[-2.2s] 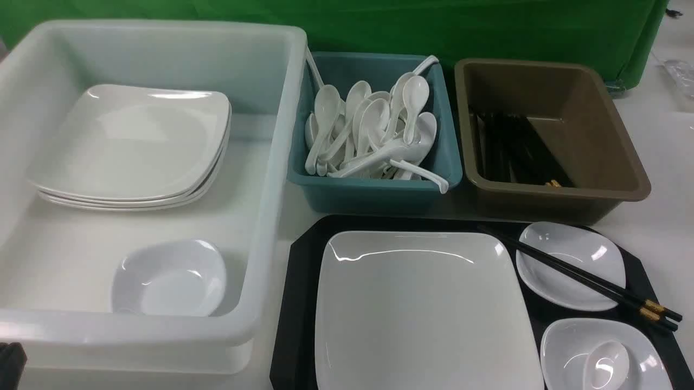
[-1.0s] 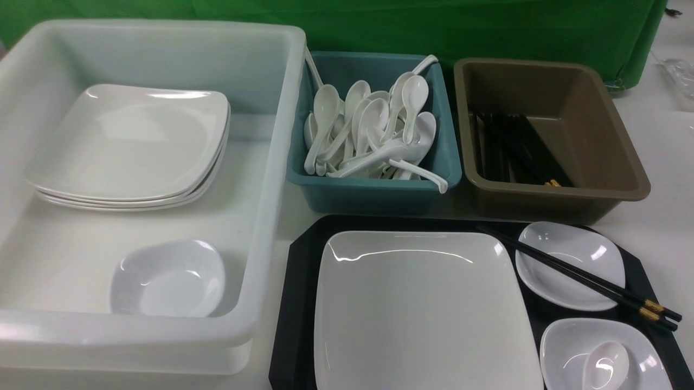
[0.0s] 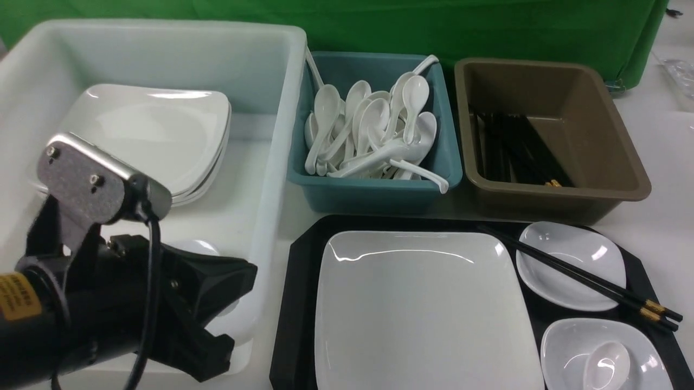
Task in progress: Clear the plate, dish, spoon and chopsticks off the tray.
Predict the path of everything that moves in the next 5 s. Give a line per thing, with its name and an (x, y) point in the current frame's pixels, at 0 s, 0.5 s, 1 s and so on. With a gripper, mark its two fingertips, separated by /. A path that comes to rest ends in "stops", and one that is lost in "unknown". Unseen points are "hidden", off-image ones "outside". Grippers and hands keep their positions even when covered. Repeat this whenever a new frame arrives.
black chopsticks with gold bands: (586, 278) (586, 278) (586, 278) (587, 277) (589, 263) (577, 204) (532, 161) (523, 153) stops
robot's left gripper: (243, 275)/(245, 276) (242, 282)/(243, 283) (203, 296)/(205, 298) (203, 289)/(204, 290) (203, 288)/(204, 290) (195, 242)/(197, 243) (194, 239)/(196, 241) (193, 244)/(195, 246) (201, 251)/(202, 253) (203, 257)/(204, 258) (203, 258)/(204, 260)
robot's right gripper: outside (653, 289)/(672, 280) (596, 276)/(620, 259) (571, 286)/(595, 267) (584, 292)/(590, 285) (559, 164)/(568, 157) (527, 84)/(551, 84) (586, 156)/(614, 154) (597, 367)/(650, 383) (575, 357)/(621, 371) (585, 346)/(621, 351)

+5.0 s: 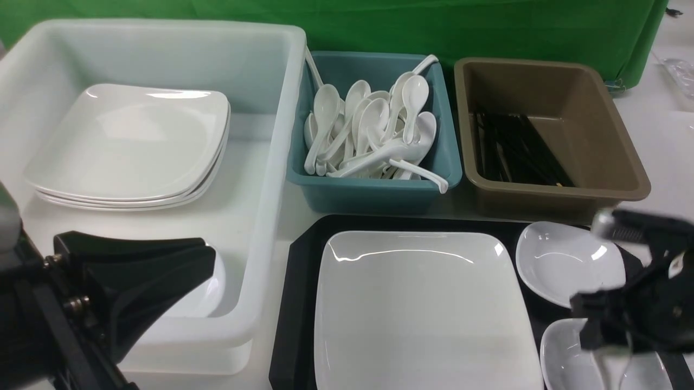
white soup spoon: (613, 362) (500, 108) (420, 111) (393, 108) (397, 106) (397, 106) (397, 106) (397, 106) hidden hidden (397, 106)
small white dish: (605, 363) (605, 363) (605, 363) (605, 363) (605, 363) (597, 339) (585, 300) (573, 263) hidden hidden (170, 276)
robot's left gripper: (203, 258)/(204, 260) (201, 253)/(202, 255) (198, 249)/(199, 251) (203, 253)/(205, 255) (205, 255)/(206, 257) (207, 261)/(209, 263) (207, 272)/(209, 274) (98, 278)/(100, 280) outside outside outside
robot's right gripper: (585, 346)/(621, 351) (473, 53)/(502, 57) (403, 44)/(439, 46) (540, 132)/(557, 122) outside outside/(578, 387) outside (527, 258)/(532, 251) (140, 244)/(140, 235) (164, 256)/(165, 249) (161, 282)/(162, 260)

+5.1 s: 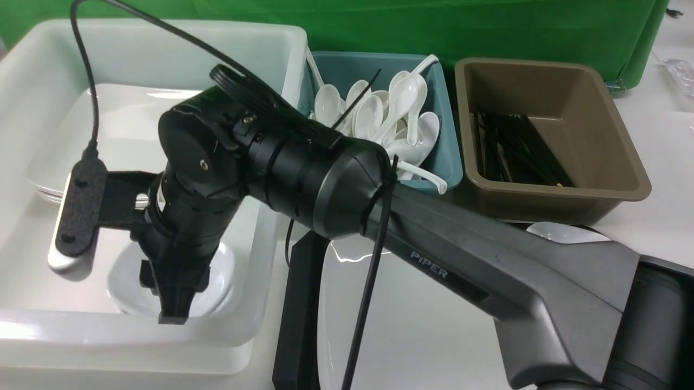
small white dish: (570, 266) (570, 266) (570, 266) (570, 266) (564, 258) (418, 211) (190, 186) (166, 255) (165, 272) (163, 276) hidden
robot's left gripper: outside outside outside outside outside outside outside outside outside (192, 356)/(194, 358) outside
robot's right gripper: (163, 290)/(166, 257) (249, 160)/(261, 135) (580, 312)/(597, 285) (557, 321)/(573, 291) (547, 305)/(552, 292) (430, 213)/(433, 208) (144, 238)/(146, 233) (141, 281)/(147, 268) (135, 236)/(160, 201) (482, 209)/(488, 203) outside

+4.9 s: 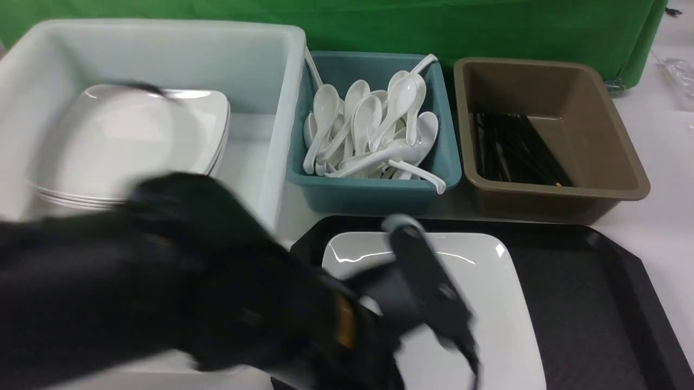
large white square plate: (426, 320) (426, 320) (426, 320) (426, 320) (434, 326) (441, 362) (505, 280) (296, 144) (144, 118) (125, 135) (124, 138)
robot's left gripper: outside outside (353, 385)/outside (358, 384)/outside outside outside (438, 349)/(437, 355) (264, 157)/(265, 162) (150, 136)/(152, 139) (157, 142)/(158, 144) (160, 160)/(170, 175)
robot's right gripper: outside outside outside outside outside outside outside outside outside outside (687, 228)/(689, 226)

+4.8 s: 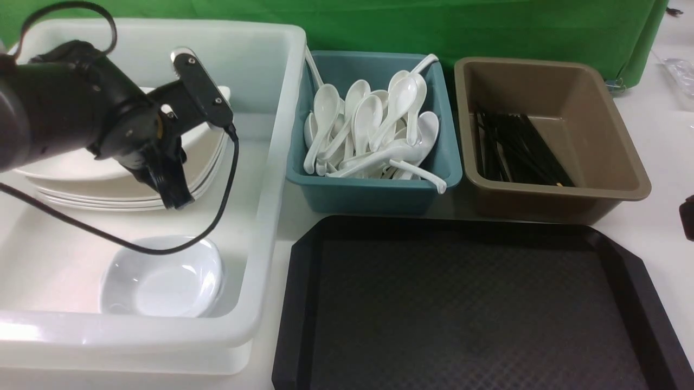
robot's left gripper: (163, 157)/(165, 161) (154, 148)/(178, 181) (222, 95)/(225, 97) (81, 209)/(82, 210) (128, 312)/(129, 313) (141, 358)/(142, 359) (141, 361)/(142, 362) (141, 361)/(142, 362) (141, 360)/(142, 361) (14, 319)/(16, 319) (40, 358)/(42, 358)
robot's right gripper: (693, 216)/outside (686, 242)/(688, 239) outside outside outside outside outside outside outside stops

